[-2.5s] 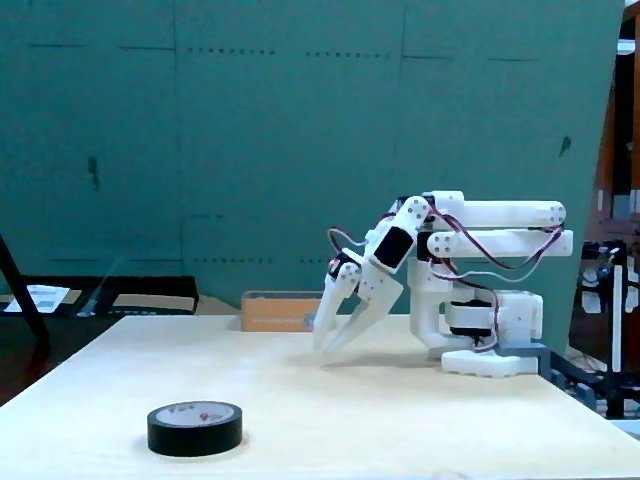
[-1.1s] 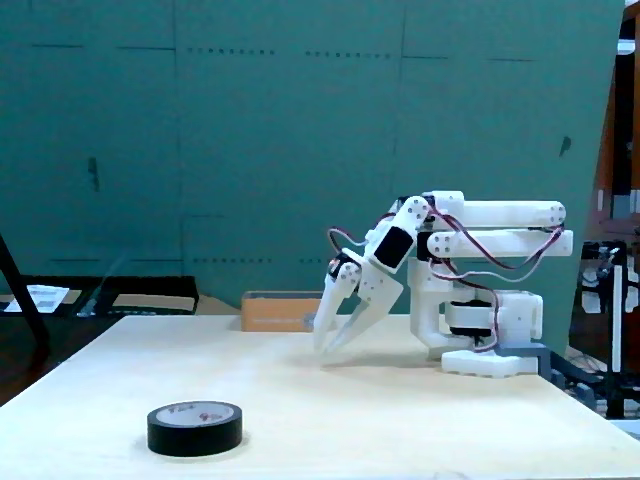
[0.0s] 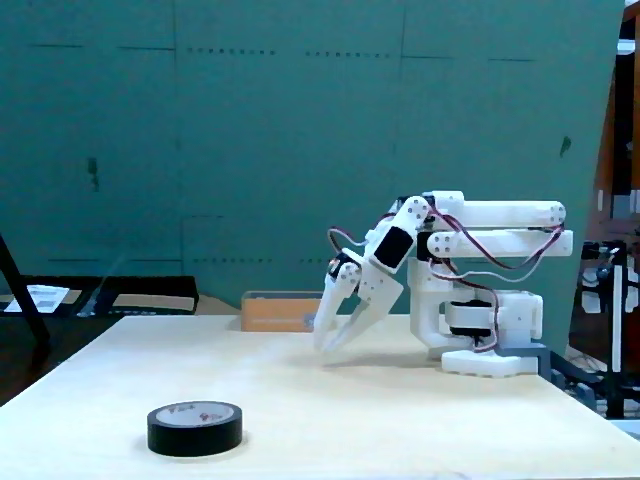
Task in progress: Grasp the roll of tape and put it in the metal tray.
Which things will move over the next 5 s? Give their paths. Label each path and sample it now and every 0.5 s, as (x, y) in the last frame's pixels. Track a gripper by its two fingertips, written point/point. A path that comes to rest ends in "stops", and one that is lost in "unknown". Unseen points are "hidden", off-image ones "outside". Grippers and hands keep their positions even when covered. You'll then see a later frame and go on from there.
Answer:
white robot gripper: (317, 349)/(326, 353) (317, 349)/(326, 353) (317, 349)/(326, 353) (317, 349)/(326, 353) (312, 304)/(320, 309) (305, 228)/(309, 237) (297, 153)/(299, 164) (276, 233)/(282, 241) (255, 314)/(264, 318) (231, 382)/(259, 384) (197, 395)/(250, 398)

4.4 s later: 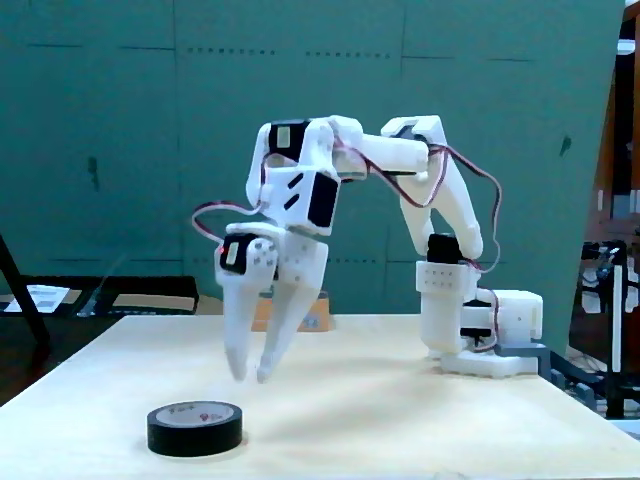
black tape roll: (195, 429) (195, 429) (195, 429) (193, 426) (194, 425) (196, 417) (134, 213) (148, 179) (229, 218) (309, 258) (300, 273)
white robot gripper: (239, 379)/(261, 381) (198, 393)/(252, 397) (192, 404)/(244, 400) (191, 424)/(243, 418) (197, 425)/(244, 420) (220, 421)/(242, 419) (158, 229)/(176, 248) (164, 191)/(178, 203) (241, 228)/(252, 235) (318, 265)/(327, 268) (309, 277)/(318, 279)

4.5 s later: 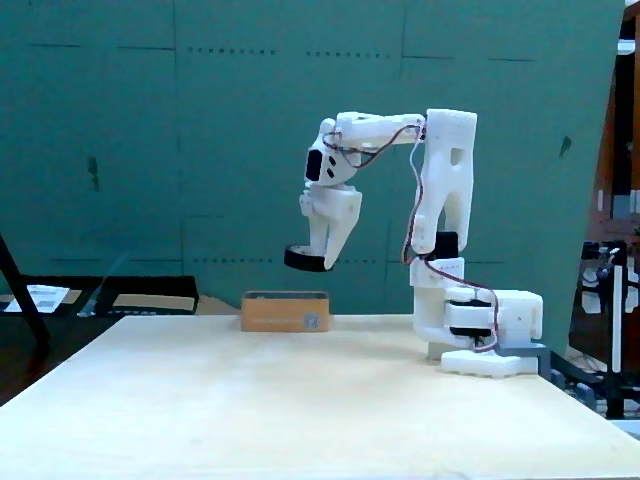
black tape roll: (309, 258) (300, 273) (291, 287) (284, 299) stops
white robot gripper: (318, 265)/(327, 268) (309, 277)/(318, 279) (301, 289)/(309, 290) (285, 285)/(293, 285) (242, 214)/(247, 217) (198, 142)/(201, 149) (187, 130)/(190, 137) (175, 130)/(179, 138) (185, 58)/(189, 68) (233, 131)/(239, 140) (290, 244)/(299, 252)

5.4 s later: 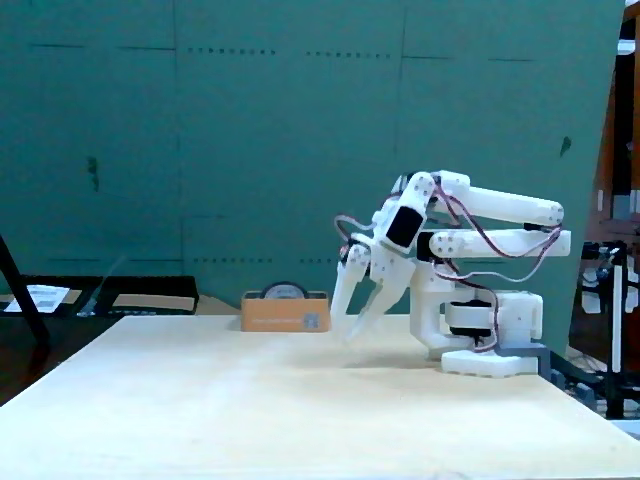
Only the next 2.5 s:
white robot gripper: (335, 335)/(346, 341) (332, 348)/(342, 354) (326, 353)/(335, 358) (321, 351)/(331, 355) stops

